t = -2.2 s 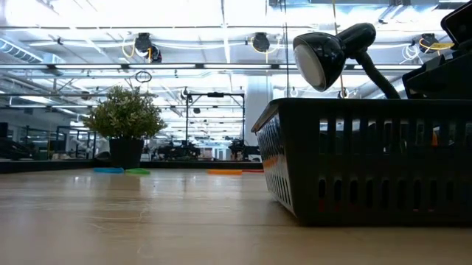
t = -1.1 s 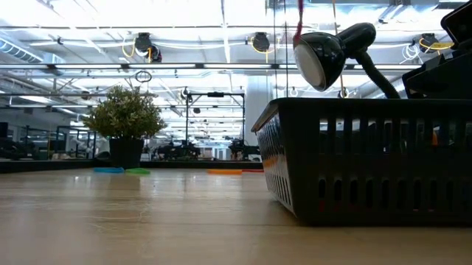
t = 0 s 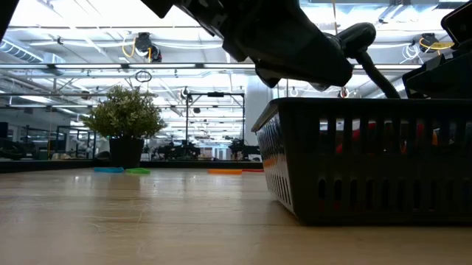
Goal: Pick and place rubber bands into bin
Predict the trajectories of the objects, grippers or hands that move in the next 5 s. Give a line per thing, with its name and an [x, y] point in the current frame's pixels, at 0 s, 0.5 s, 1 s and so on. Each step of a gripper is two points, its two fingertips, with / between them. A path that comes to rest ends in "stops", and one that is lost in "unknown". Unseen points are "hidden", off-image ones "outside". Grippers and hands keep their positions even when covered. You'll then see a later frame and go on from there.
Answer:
red rubber band: [369, 138] [369, 140] [358, 140] stops
black plastic basket: [371, 159] [371, 159] [361, 160] stops
robot's left gripper: [346, 78]/[347, 73] [316, 111]/[315, 108] [267, 83]/[253, 60] [168, 40]/outside [47, 90]/outside outside outside outside outside [118, 31]/[118, 31] outside

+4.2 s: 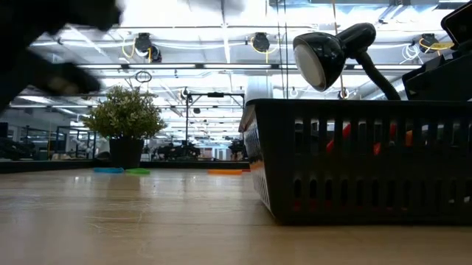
tan rubber band: hidden hidden hidden [360, 68] [398, 88] [398, 104] [387, 134] stops
robot's left gripper: outside outside outside [370, 13]/[370, 13] [372, 111]/[373, 109] [370, 114]/[372, 111] [350, 108]/[356, 82] outside [175, 76]/[168, 71] [168, 101]/[160, 103] [156, 146]/[143, 149]

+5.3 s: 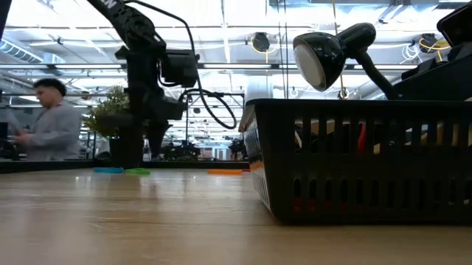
green rubber band: [137, 171] [137, 171] [137, 171] [137, 171] [138, 171] [137, 171] [137, 170] [146, 161] [189, 93] [236, 24] [295, 48]
robot's left gripper: [156, 157]/[141, 162] [160, 163]/[151, 166] [155, 166]/[150, 167] [150, 167]/[144, 168] [148, 176]/[142, 177] [146, 179]/[140, 180] [143, 179]/[142, 179] [147, 161]/[147, 161] [187, 92]/[187, 92] outside [289, 15]/[289, 15]
robot's right gripper: [409, 98]/[394, 102] [407, 100]/[394, 104] [408, 104]/[394, 107] [408, 106]/[394, 109] [408, 106]/[394, 109] [409, 110]/[395, 112] [409, 110]/[395, 113] [409, 110]/[395, 113] [409, 109]/[395, 111] [409, 108]/[395, 111] [409, 104]/[395, 108]

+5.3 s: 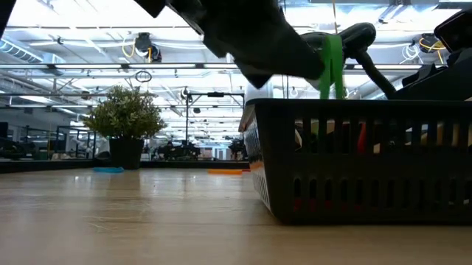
green rubber band: [332, 77] [312, 101] [310, 97] [311, 114] [312, 130] [313, 140] stops
robot's left gripper: [318, 71]/[318, 71] [304, 109]/[303, 106] [291, 97]/[283, 83] [216, 76]/[207, 66] [146, 93]/[142, 92] [116, 140]/[109, 141] [126, 155]/[117, 157] [131, 157]/[121, 158] stops
robot's right gripper: [409, 105]/[395, 110] [409, 106]/[395, 110] [409, 106]/[395, 110] [409, 107]/[395, 111] [409, 109]/[396, 113] [409, 110]/[395, 113] [404, 111]/[391, 113] [402, 112]/[389, 114] [400, 102]/[388, 106] [412, 97]/[397, 101] [420, 85]/[404, 90]

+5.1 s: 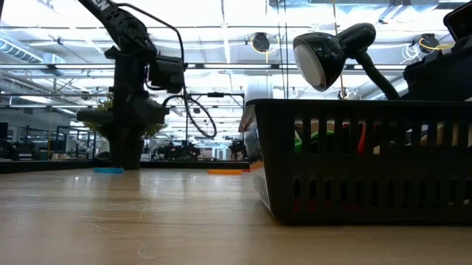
robot's left gripper: [128, 159]/[119, 160] [119, 172]/[110, 174] [122, 172]/[114, 174] [121, 174]/[113, 175] [119, 175]/[118, 175] [116, 175]/[116, 175] [118, 174]/[116, 175] [120, 173]/[116, 175] [117, 174]/[112, 175] [108, 175]/[104, 176] [112, 174]/[107, 175]

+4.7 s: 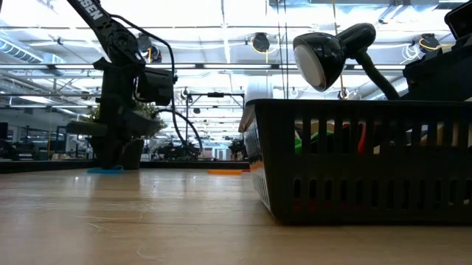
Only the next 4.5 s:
blue rubber band: [105, 170] [105, 170] [105, 170] [104, 166] [153, 113] [201, 54] hidden [305, 66] [296, 87] [291, 97]
robot's left gripper: [104, 174]/[98, 175] [113, 174]/[108, 175] [112, 174]/[112, 175] [114, 164]/[114, 164] [159, 109]/[159, 109] [225, 11]/[225, 11] outside [323, 70]/[323, 70] [302, 91]/[301, 89] [306, 87]/[304, 85]

